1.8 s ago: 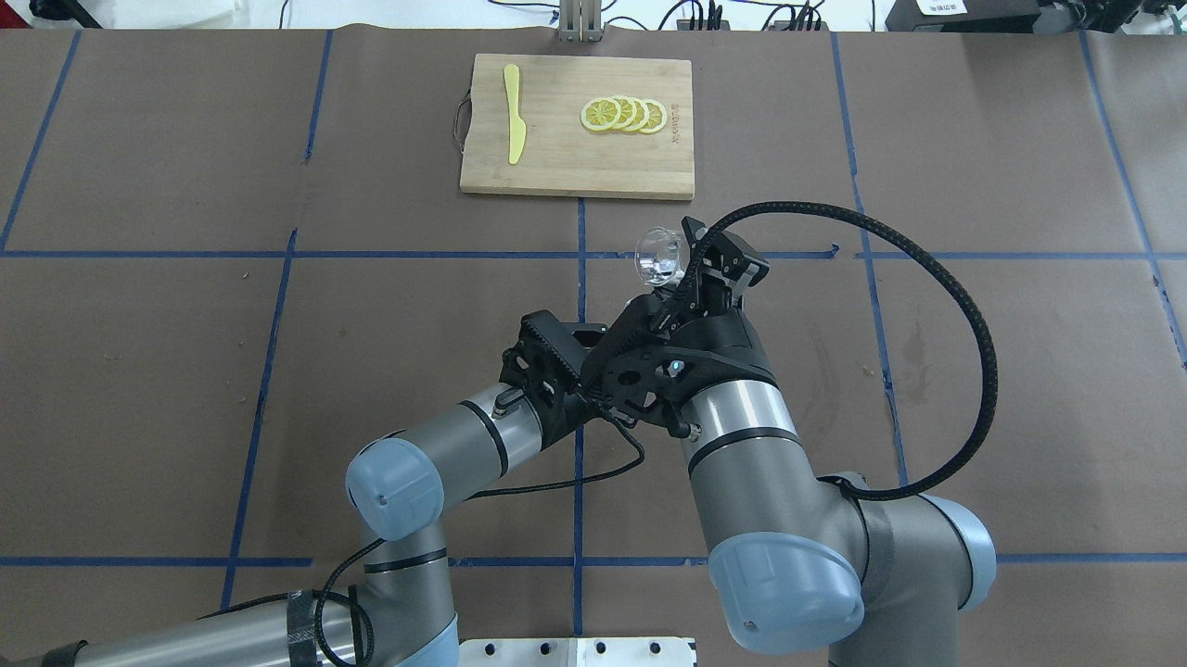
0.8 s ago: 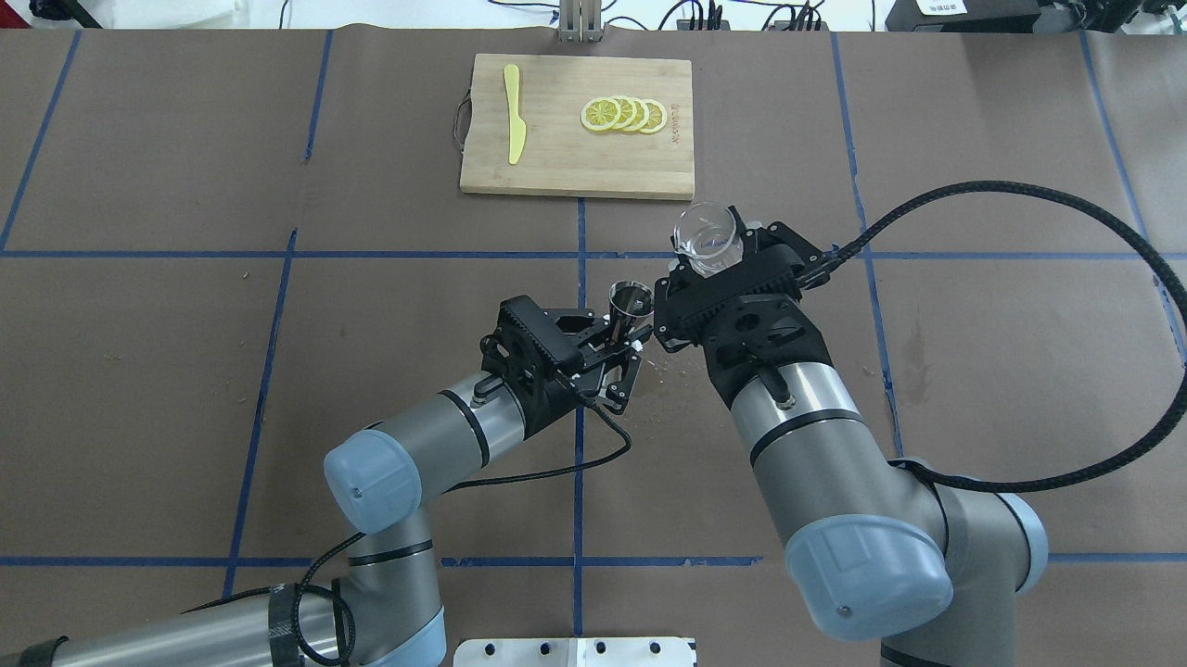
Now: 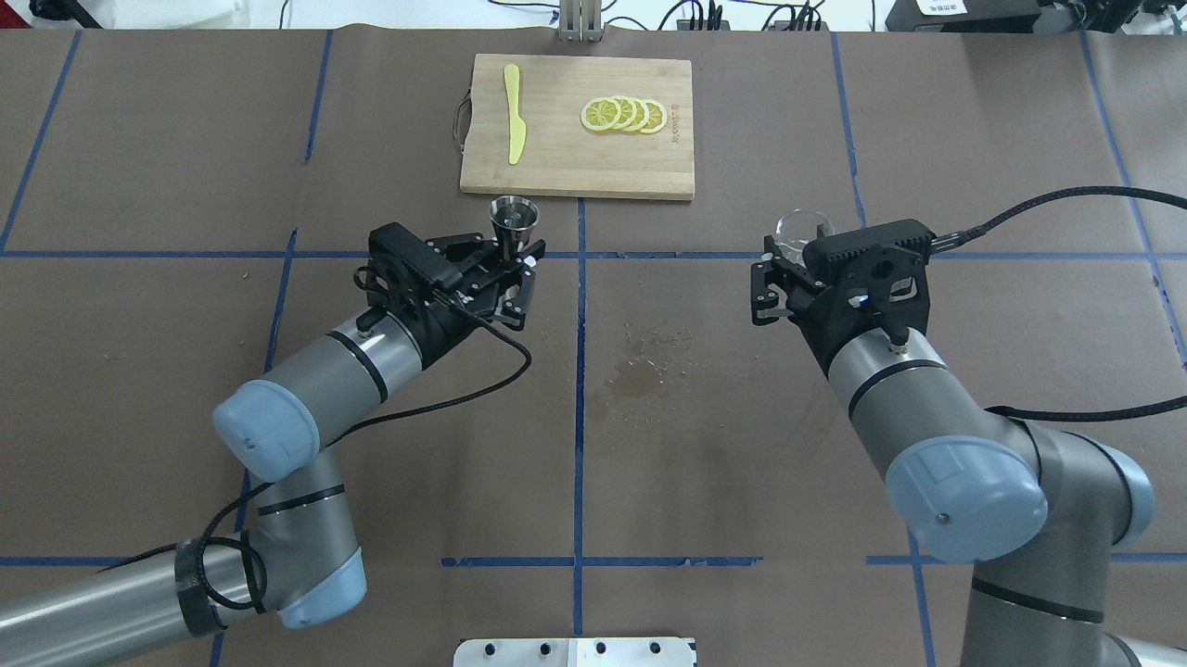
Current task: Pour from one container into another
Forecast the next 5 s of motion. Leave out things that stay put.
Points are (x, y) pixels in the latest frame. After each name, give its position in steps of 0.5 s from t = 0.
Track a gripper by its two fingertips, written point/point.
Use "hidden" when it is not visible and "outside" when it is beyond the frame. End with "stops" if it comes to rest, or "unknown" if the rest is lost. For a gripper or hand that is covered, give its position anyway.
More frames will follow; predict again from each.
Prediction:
steel jigger: (517, 241) (416, 181) (328, 131) (259, 103) (210, 95) (149, 89) (114, 112) (121, 167) (127, 214) (165, 263) (195, 291)
small clear glass cup: (801, 239) (878, 228) (911, 225) (918, 259) (919, 305) (918, 325) (913, 334) (910, 329) (910, 326) (913, 320) (914, 315)
robot's left gripper: (532, 235)/(545, 244) (429, 172)/(443, 180) (331, 117)/(346, 123) (270, 93)/(286, 97) (232, 99)/(248, 101) (156, 74)/(172, 72) (138, 101)/(154, 98) (136, 154)/(151, 151) (132, 195)/(148, 192) (166, 244)/(182, 242) (197, 269)/(212, 267)
robot's right gripper: (774, 240)/(820, 230) (854, 231)/(900, 225) (885, 219)/(929, 221) (898, 248)/(940, 253) (890, 291)/(932, 296) (893, 309)/(934, 315) (883, 315)/(923, 321) (876, 310)/(917, 316) (878, 306)/(919, 313) stops

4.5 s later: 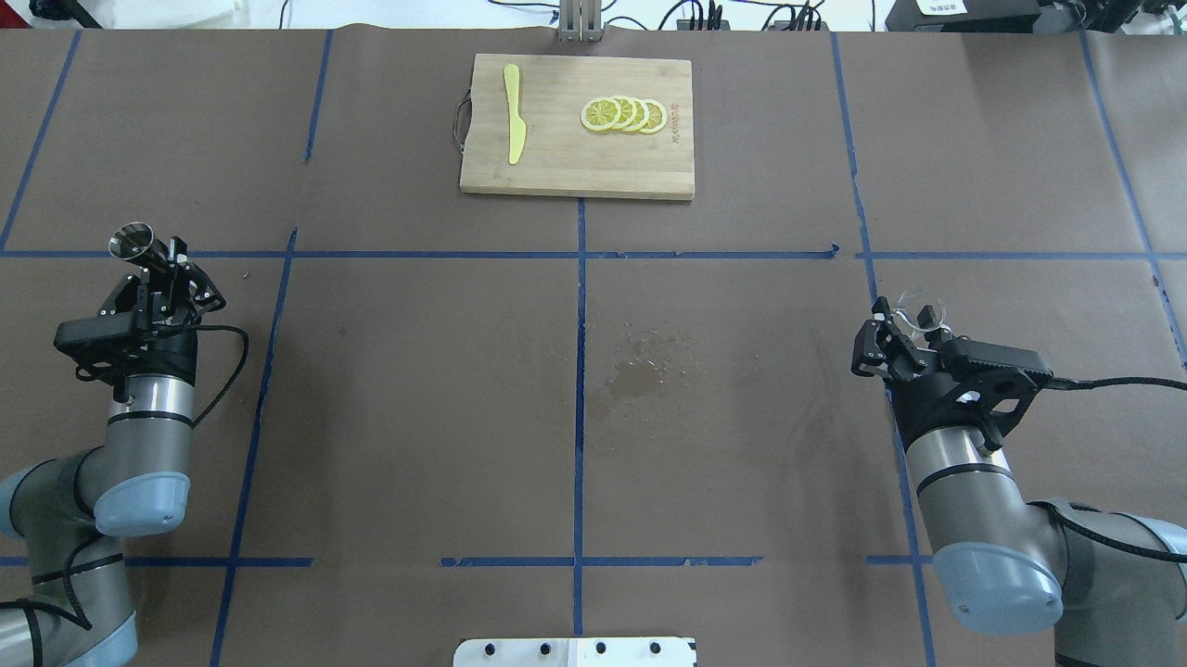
steel jigger: (163, 261) (193, 289) (216, 300) (224, 302) (224, 302) (227, 307) stops
robot's left gripper: (165, 242)/(180, 239) (195, 268)/(210, 266) (220, 279)/(235, 278) (227, 280)/(242, 279) (228, 280)/(244, 279) (225, 281)/(244, 280) (220, 283)/(248, 280) (210, 291)/(265, 286) (199, 300)/(269, 295) (193, 309)/(262, 305) (183, 322)/(253, 319)

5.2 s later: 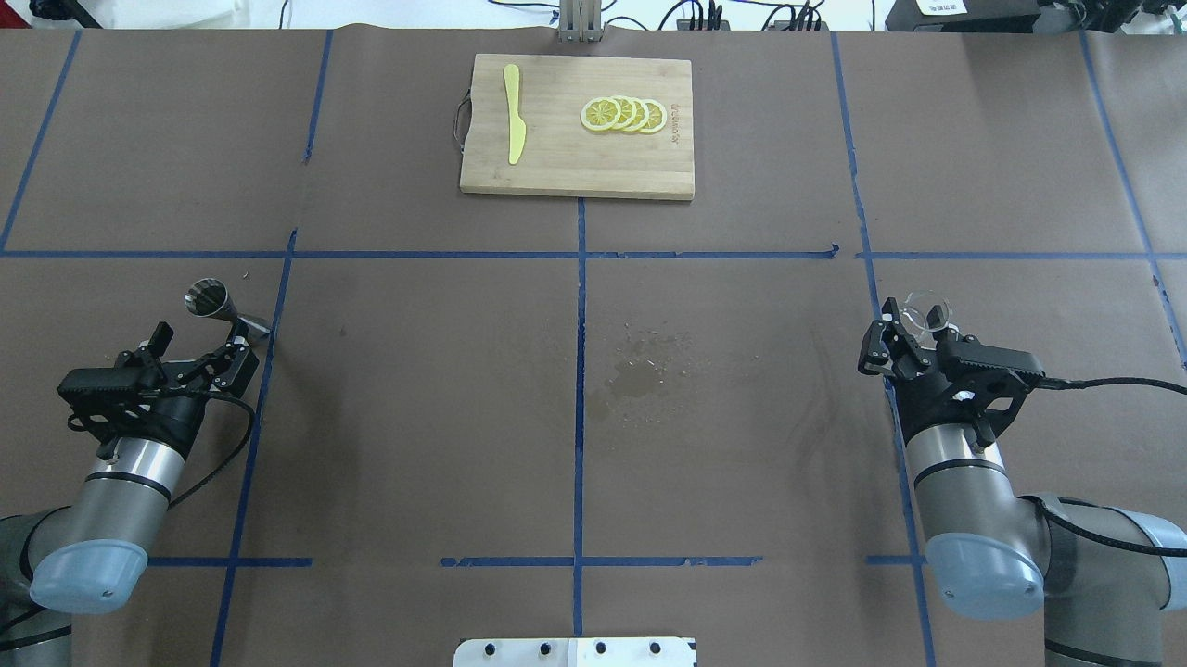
small clear glass cup: (920, 321) (927, 335) (927, 348) (926, 361) (925, 373) stops
robot's left gripper: (174, 325)/(244, 323) (165, 336)/(236, 335) (172, 356)/(242, 357) (178, 369)/(248, 373) (172, 370)/(242, 374) (173, 372)/(243, 375) (174, 373)/(244, 377) (173, 373)/(242, 377) (176, 381)/(245, 385) (160, 404)/(228, 412) (181, 417)/(245, 426)
robot's right gripper: (891, 302)/(932, 308) (902, 316)/(942, 323) (904, 335)/(942, 341) (905, 342)/(943, 348) (903, 351)/(940, 358) (903, 357)/(939, 363) (895, 360)/(949, 369) (894, 369)/(964, 381) (897, 388)/(968, 399) (891, 410)/(963, 420) (917, 422)/(997, 428)

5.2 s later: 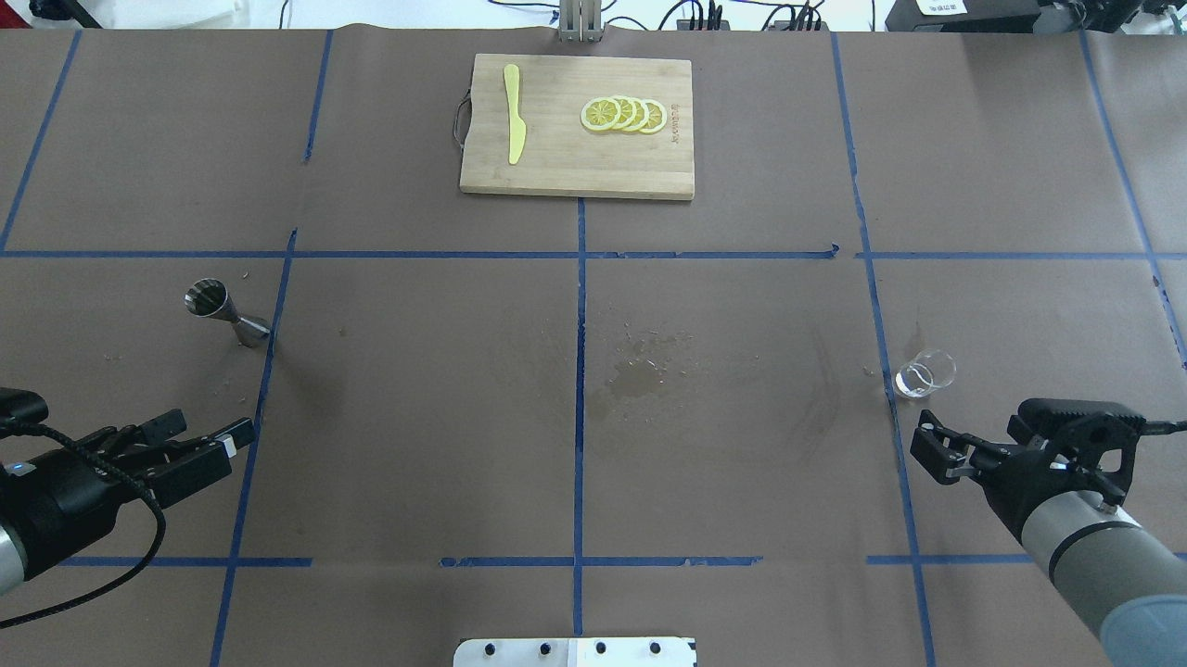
robot's left gripper: (189, 414)/(253, 423) (251, 319)/(324, 327) (215, 207)/(295, 226) (42, 116)/(118, 151) outside outside outside outside outside outside outside
robot's right gripper: (927, 414)/(1009, 420) (971, 370)/(1060, 371) (1062, 328)/(1154, 320) (1155, 308)/outside outside outside outside outside outside outside outside

